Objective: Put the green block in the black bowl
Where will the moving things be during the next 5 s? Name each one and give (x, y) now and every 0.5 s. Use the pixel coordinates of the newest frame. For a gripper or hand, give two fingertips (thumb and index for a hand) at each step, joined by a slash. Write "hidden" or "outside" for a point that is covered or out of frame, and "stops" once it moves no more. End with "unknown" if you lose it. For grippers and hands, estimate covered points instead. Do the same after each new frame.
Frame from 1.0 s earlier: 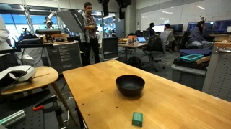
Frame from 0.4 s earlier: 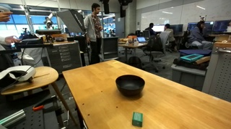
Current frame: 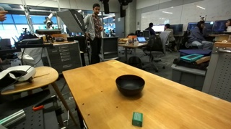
green block: (137, 119) (137, 119) (137, 119) (137, 119) (137, 119) (137, 119) (137, 119) (137, 119) (137, 119) (136, 119) (135, 112)
gripper: (123, 17)/(108, 14) (122, 28)/(106, 25) (127, 51)/(108, 47) (129, 73)/(108, 69) (133, 88)/(111, 83) (134, 98)/(114, 92) (135, 108)/(115, 103) (141, 111)/(120, 107) (145, 122)/(126, 117) (141, 122)/(131, 119) (140, 116)/(130, 114)

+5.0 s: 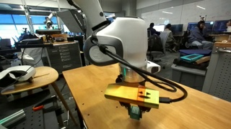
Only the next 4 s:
green block: (135, 112) (134, 93) (134, 77) (132, 70) (133, 73) (131, 77) (131, 81) (131, 84) (131, 87)
human hand: outside (4, 33)/(6, 37) (10, 34)/(13, 37) (14, 37)/(16, 40) (14, 40)/(16, 43) (13, 43)/(15, 46) (16, 46)/(18, 49) (20, 49)/(23, 52) (25, 52)/(28, 55)
gripper: (140, 116)/(130, 114) (139, 97)/(130, 95) (139, 78)/(131, 78) (136, 71)/(128, 70) (137, 74)/(130, 73) (134, 79)/(128, 78) (134, 84)/(128, 82) (141, 83)/(129, 79) (144, 73)/(132, 67)

